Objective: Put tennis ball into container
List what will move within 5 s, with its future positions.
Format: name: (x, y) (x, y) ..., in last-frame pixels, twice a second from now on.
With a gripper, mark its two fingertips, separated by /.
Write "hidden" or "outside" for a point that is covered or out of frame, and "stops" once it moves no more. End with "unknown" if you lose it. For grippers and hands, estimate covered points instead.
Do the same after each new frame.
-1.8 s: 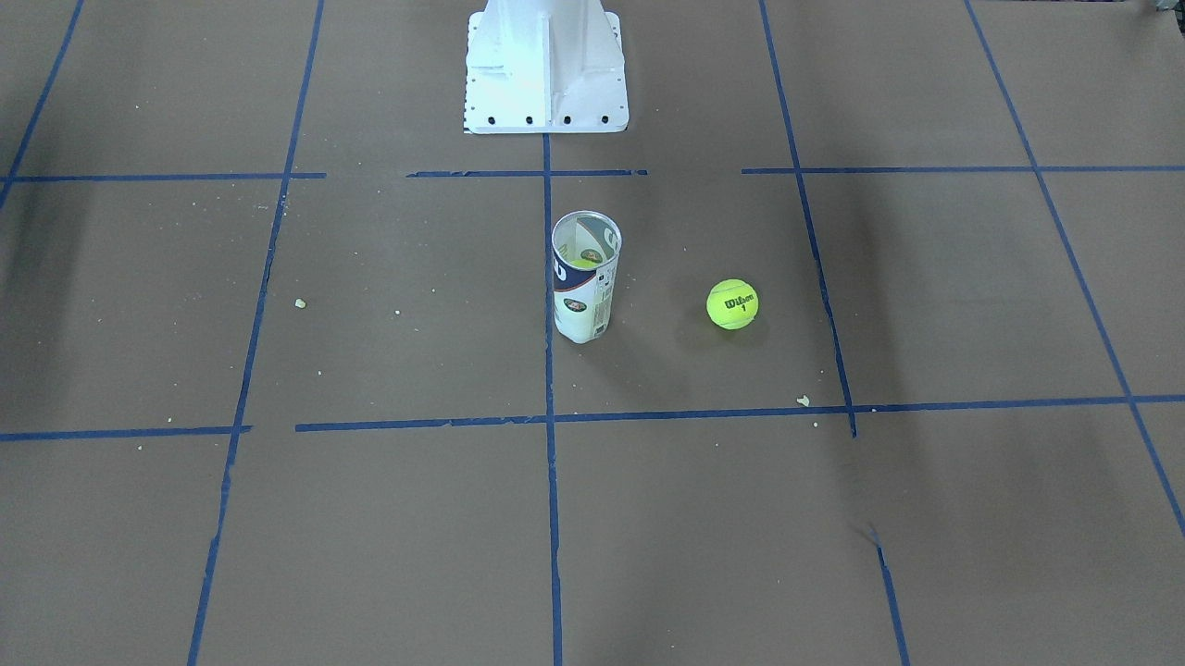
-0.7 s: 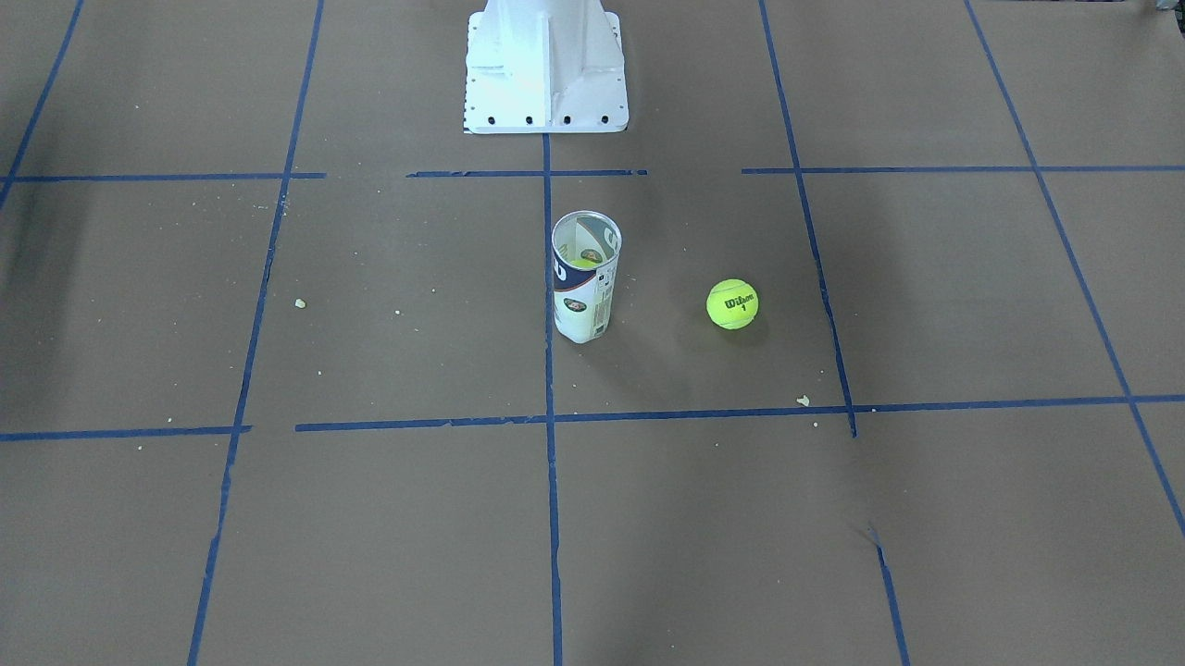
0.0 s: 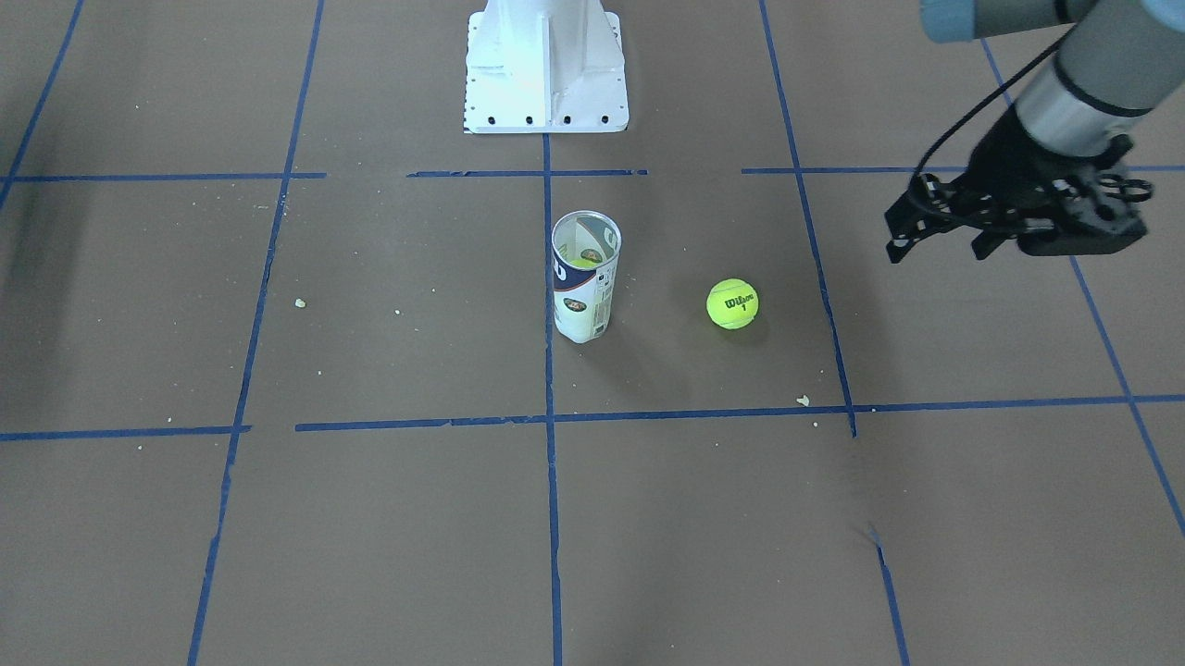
yellow tennis ball: (733, 303) (733, 303) (733, 303) (733, 303) (735, 305) (736, 307) (730, 297) (706, 253) (681, 209) (656, 184) (631, 208)
robot's left gripper: (975, 256)/(896, 259) (843, 290)/(773, 290) (780, 304)/(718, 305) (767, 302)/(707, 303) (758, 297)/(699, 298) (758, 300)/(702, 301) (761, 305)/(719, 307) (787, 255)/(741, 259) (771, 182)/(718, 187) (653, 181)/(600, 186) (622, 213)/(570, 217)

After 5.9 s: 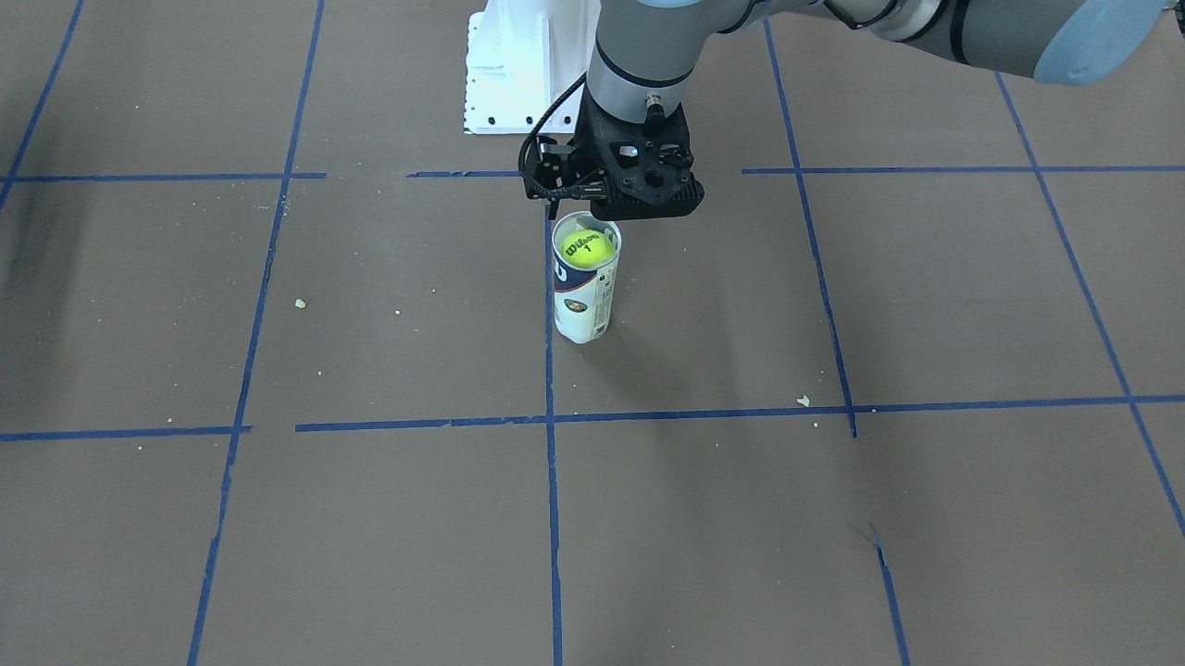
robot's left gripper: (631, 212)/(551, 218) (653, 203)/(572, 202) (837, 262)/(751, 253) (1130, 284)/(1036, 277) outside outside outside outside outside stops

